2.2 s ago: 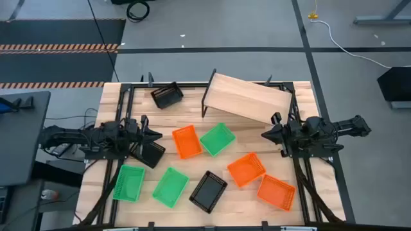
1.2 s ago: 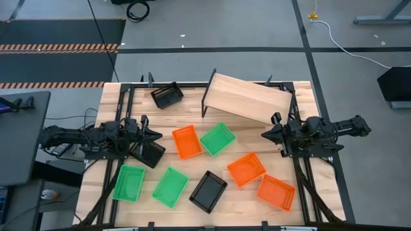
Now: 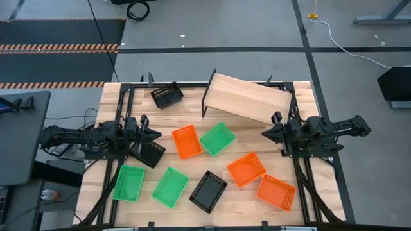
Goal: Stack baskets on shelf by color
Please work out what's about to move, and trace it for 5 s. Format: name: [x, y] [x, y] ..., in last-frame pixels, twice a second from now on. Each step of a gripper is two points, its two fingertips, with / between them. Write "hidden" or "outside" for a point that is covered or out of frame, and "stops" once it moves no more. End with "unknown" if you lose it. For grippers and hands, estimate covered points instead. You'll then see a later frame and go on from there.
robot's left gripper: [162, 134]/[162, 135] [158, 122]/[158, 123] [167, 117]/[168, 123] [171, 127]/[172, 135] [173, 132]/[173, 140] [173, 132]/[173, 140] [173, 132]/[173, 140] [173, 132]/[173, 140] [182, 135]/[183, 142] stops
robot's right gripper: [261, 133]/[261, 133] [268, 126]/[268, 125] [250, 117]/[251, 110] [225, 136]/[226, 129] [225, 156]/[223, 149] [222, 154]/[221, 148] [222, 151]/[221, 145] [221, 148]/[220, 142] [222, 149]/[221, 142] [222, 150]/[221, 143] [225, 151]/[224, 145]

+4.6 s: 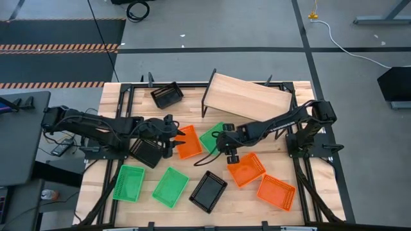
green plastic basket: [216, 138] [218, 139] [214, 141] [214, 136] [234, 113] [249, 107] [258, 104] [262, 100] [273, 107] [280, 110] [276, 106]
robot's left gripper: [185, 135]/[186, 142] [185, 135]/[186, 142] [189, 134]/[190, 141] [192, 136]/[191, 144] [192, 135]/[192, 143] [192, 136]/[191, 144] [191, 142]/[190, 150] [187, 149]/[184, 157] stops
robot's right gripper: [222, 150]/[222, 143] [225, 151]/[224, 146] [221, 151]/[221, 151] [217, 149]/[217, 149] [234, 122]/[234, 122] [243, 117]/[243, 117] [244, 107]/[244, 107] [248, 101]/[248, 100] [265, 109]/[265, 109] [269, 106]/[270, 106] [264, 103]/[265, 104]

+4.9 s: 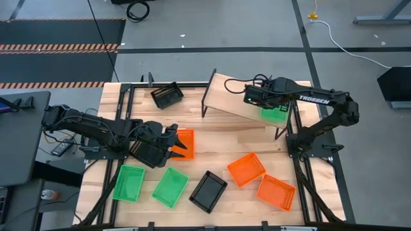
orange plastic basket: [183, 144] [183, 144] [183, 144] [183, 144] [183, 144] [183, 144] [185, 143] [193, 137] [219, 121] [244, 106] [244, 102]
robot's left gripper: [187, 149]/[185, 157] [185, 150]/[183, 157] [185, 150]/[183, 157] [185, 150]/[183, 157] [183, 153]/[181, 160] [184, 156]/[183, 164] [182, 155]/[182, 158] [195, 150]/[194, 150] [220, 130]/[220, 130] [242, 122]/[242, 122] [244, 114]/[244, 114]
robot's right gripper: [263, 102]/[264, 103] [265, 103]/[269, 104] [260, 99]/[269, 100] [232, 116]/[239, 112] [221, 146]/[226, 139] [220, 143]/[224, 135] [224, 146]/[228, 137] [226, 143]/[230, 134] [239, 141]/[243, 131] [246, 139]/[249, 130] [247, 142]/[249, 133]

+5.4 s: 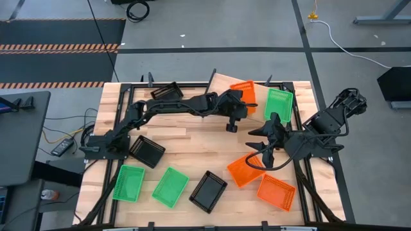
orange plastic basket: [243, 98] [244, 100] [243, 99] [243, 99] [243, 99] [245, 99] [248, 99] [252, 99] stops
robot's left gripper: [247, 111]/[246, 114] [244, 106]/[243, 113] [233, 100]/[233, 108] [219, 94]/[219, 103] [201, 100]/[202, 107] [196, 105]/[198, 112] [195, 106]/[197, 114] [195, 107]/[196, 114] [195, 107]/[196, 114] [188, 99]/[190, 106] [166, 97]/[171, 101]
robot's right gripper: [246, 144]/[249, 134] [247, 144]/[250, 134] [254, 131]/[258, 121] [247, 122]/[250, 114] [240, 114]/[242, 106] [239, 113]/[240, 108] [247, 112]/[247, 112] [245, 117]/[246, 116] [245, 117]/[246, 113] [245, 112]/[246, 108] [234, 109]/[235, 104]

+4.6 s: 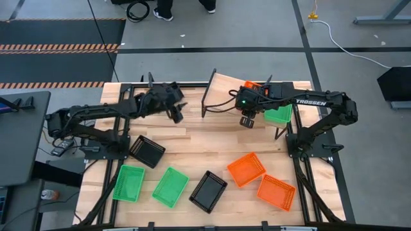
black plastic basket: [167, 96] [167, 96] [167, 96] [167, 94] [178, 85] [196, 82] [208, 81] [217, 85] [226, 92] stops
robot's left gripper: [183, 96]/[186, 102] [165, 98]/[169, 103] [165, 102]/[168, 107] [166, 105]/[167, 106] [179, 94]/[179, 94] [196, 100]/[196, 100] [213, 94]/[213, 94] [219, 94]/[219, 94] [220, 91]/[224, 93] [215, 81]/[220, 86] [207, 91]/[210, 96]
robot's right gripper: [243, 111]/[244, 107] [233, 110]/[234, 105] [234, 116]/[235, 111] [234, 116]/[236, 111] [243, 100]/[245, 95] [245, 95]/[246, 90] [250, 100]/[251, 95] [259, 99]/[260, 93] [261, 102]/[262, 96] [262, 105]/[263, 100] [242, 108]/[243, 103]

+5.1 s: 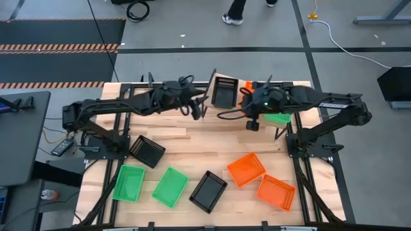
robot's left gripper: [205, 92]/[207, 97] [196, 102]/[198, 107] [195, 108]/[197, 113] [193, 111]/[194, 116] [192, 109]/[194, 114] [193, 109]/[195, 115] [193, 110]/[194, 116] [186, 120]/[187, 125] [183, 144]/[183, 149] [175, 170]/[174, 176] [158, 195]/[154, 201]
robot's right gripper: [238, 110]/[239, 105] [228, 113]/[228, 109] [220, 106]/[220, 102] [223, 105]/[224, 101] [221, 107]/[222, 103] [216, 107]/[218, 103] [217, 106]/[218, 102] [217, 106]/[218, 101] [217, 143]/[217, 138] [217, 167]/[216, 158] [216, 167]/[217, 156]

